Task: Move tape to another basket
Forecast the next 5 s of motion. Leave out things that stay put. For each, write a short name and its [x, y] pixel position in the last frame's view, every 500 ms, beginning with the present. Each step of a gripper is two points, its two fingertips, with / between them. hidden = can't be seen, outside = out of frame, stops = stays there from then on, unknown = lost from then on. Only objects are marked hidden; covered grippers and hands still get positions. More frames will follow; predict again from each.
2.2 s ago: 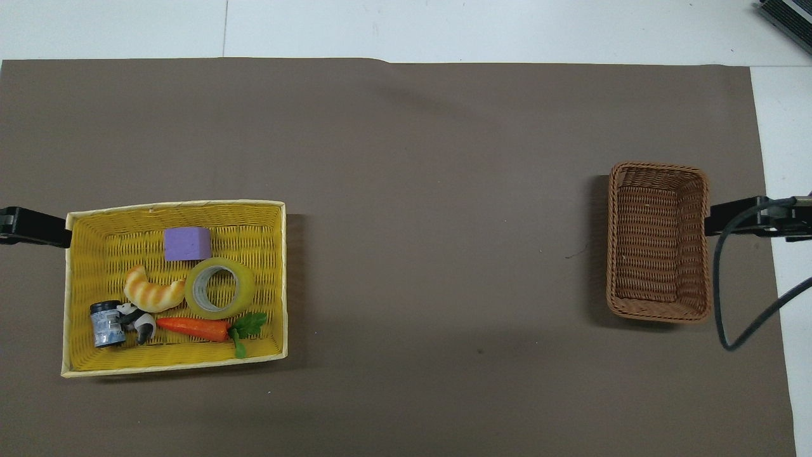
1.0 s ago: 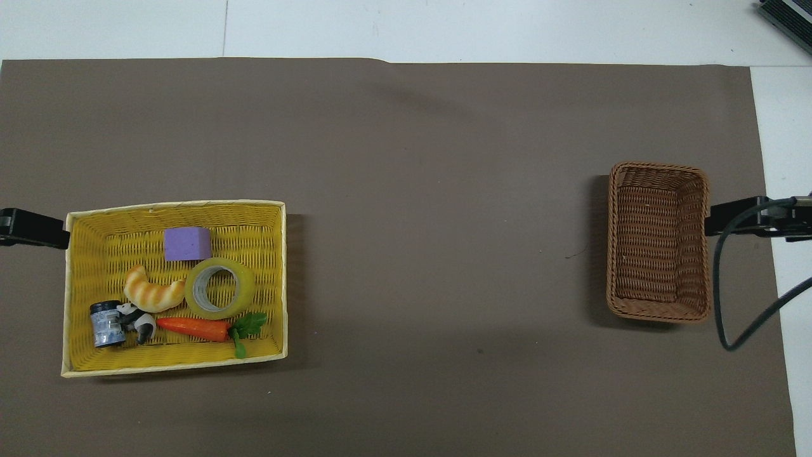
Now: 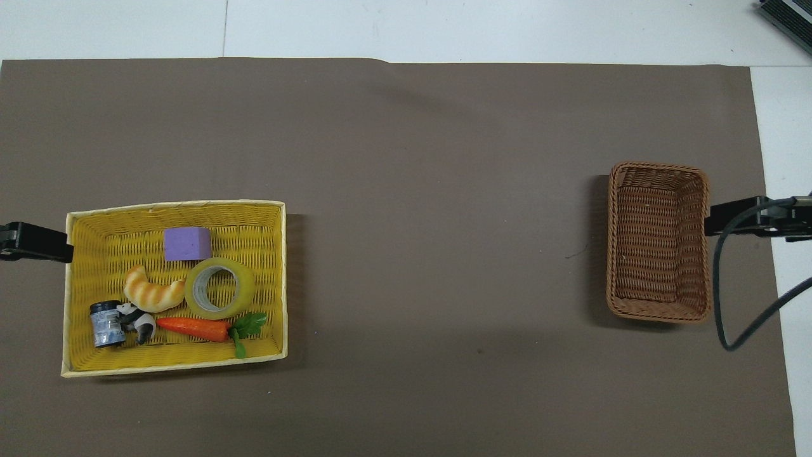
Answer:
yellow tape roll: [219, 288] [219, 288] [219, 288] [219, 288] [221, 289] [228, 287] [221, 255] [271, 234] [339, 240] [400, 269] [435, 288]
robot's left gripper: [64, 253]/outside [130, 254]/[68, 268] [202, 272]/[151, 292] [225, 296]/[182, 315] [220, 296]/[193, 313] [210, 299]/[199, 305] [195, 266]/[184, 273] [252, 224]/[241, 230] [316, 243]/[304, 246] [385, 274]/[373, 275] [415, 288]/[403, 289]
robot's right gripper: [789, 234]/[713, 228] [789, 234]/[713, 228] [790, 234]/[714, 228] [790, 234]/[714, 228] [789, 237]/[714, 231] [770, 242]/[699, 240] [711, 233]/[649, 232] [623, 243]/[564, 249] [525, 300]/[471, 291] [476, 300]/[428, 280] [465, 304]/[425, 288]

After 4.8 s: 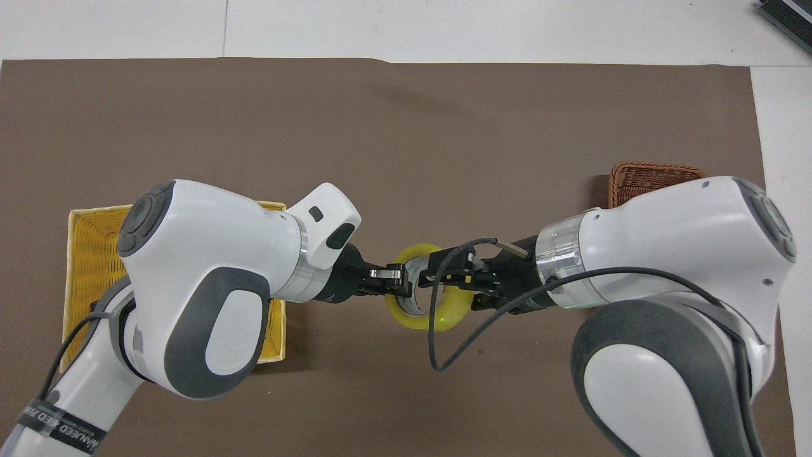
yellow tape roll: [429, 287] [441, 287] [450, 285] [506, 274] [614, 255] [671, 234] [662, 237] [661, 243] [658, 245] [655, 240] [655, 233]
robot's left gripper: [406, 286]/[394, 287] [420, 289]/[408, 290] [433, 279]/[391, 296] [349, 247]/[308, 277] [230, 226]/[173, 240] [83, 210]/[15, 218] [66, 210]/outside [66, 215]/outside [65, 221]/outside [64, 230]/outside [65, 230]/outside
robot's right gripper: [472, 304]/[424, 282] [455, 303]/[436, 296] [454, 293]/[454, 293] [498, 284]/[498, 284] [612, 264]/[612, 264] [665, 237]/[665, 237] [655, 238]/[655, 238] [657, 244]/[657, 244] [655, 245]/[648, 249] [673, 232]/[655, 243] [667, 189]/[641, 205]

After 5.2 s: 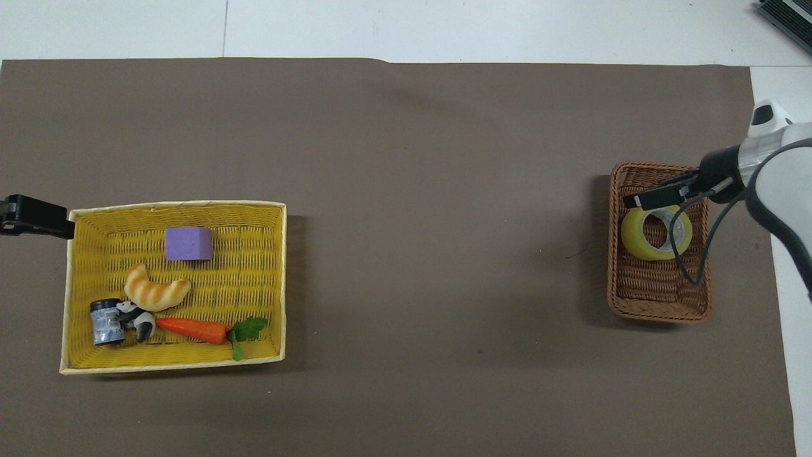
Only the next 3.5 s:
robot's right gripper: [657, 188]/[625, 203] [629, 197]/[580, 207] [672, 212]/[614, 210] [777, 227]/[707, 224] [785, 228]/[716, 228] [791, 226]/[720, 226] stops

